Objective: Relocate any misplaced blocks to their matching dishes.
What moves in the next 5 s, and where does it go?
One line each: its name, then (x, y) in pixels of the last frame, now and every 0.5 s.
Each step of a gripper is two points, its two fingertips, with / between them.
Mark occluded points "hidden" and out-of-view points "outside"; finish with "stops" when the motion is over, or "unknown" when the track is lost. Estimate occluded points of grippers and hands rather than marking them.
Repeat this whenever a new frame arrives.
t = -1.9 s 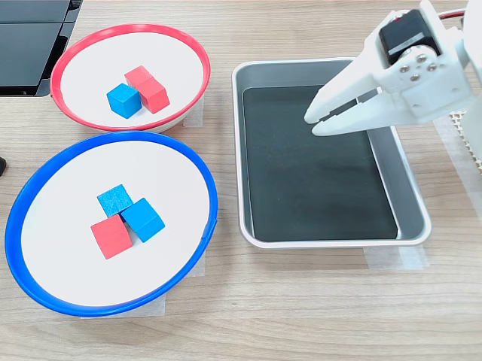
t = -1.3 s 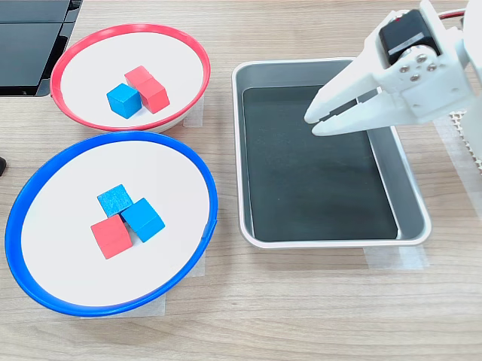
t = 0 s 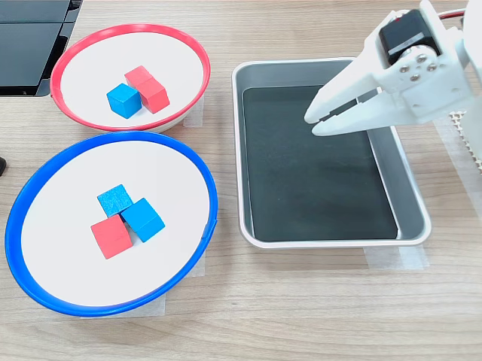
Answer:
white robot gripper: (307, 120)/(314, 132) (316, 111)/(324, 122) (248, 32)/(259, 45) (121, 32)/(145, 53) (105, 46)/(131, 72) (104, 60)/(133, 89) (112, 74)/(141, 102) (114, 80)/(144, 108) (116, 86)/(145, 115) (110, 89)/(139, 118) (112, 86)/(136, 114)

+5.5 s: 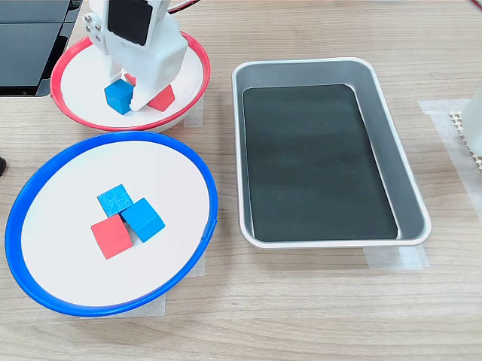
blue block: (120, 96) (123, 95) (69, 41) (148, 165) (181, 224) (178, 231) (171, 232) (165, 233) stops
white robot gripper: (114, 83)/(134, 110) (115, 81)/(134, 109) (55, 31)/(86, 60) (123, 168)/(163, 162) (151, 233)/(194, 213) (143, 233)/(187, 211) (128, 220)/(175, 197) (114, 207)/(164, 182) (67, 178)/(123, 187) (92, 178)/(127, 206) (95, 185)/(122, 222)

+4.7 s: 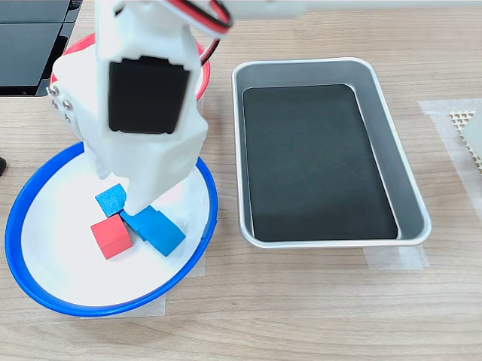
red block: (111, 236) (111, 236) (111, 236) (111, 236) (110, 236) (109, 235) (107, 236) (97, 174) (87, 95) (114, 76) (133, 80)
white robot gripper: (102, 178)/(129, 214) (90, 191)/(117, 227) (93, 210)/(119, 248) (97, 216)/(122, 253) (100, 218)/(123, 253) (99, 219)/(120, 253) (98, 222)/(119, 253) (85, 161)/(112, 191) (69, 85)/(103, 114) (101, 65)/(128, 93) (125, 68)/(145, 96)

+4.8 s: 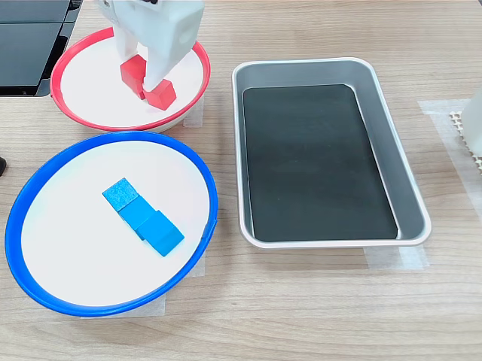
red block: (136, 73) (130, 91) (127, 103) (128, 108) stops
white robot gripper: (127, 62)/(148, 89) (123, 77)/(142, 107) (122, 89)/(140, 118) (120, 92)/(143, 120) (103, 67)/(152, 95) (197, 62)/(222, 80) (273, 77)/(279, 90) (286, 90)/(292, 103) (299, 103)/(305, 116) (303, 109)/(309, 121) (304, 112)/(310, 123)

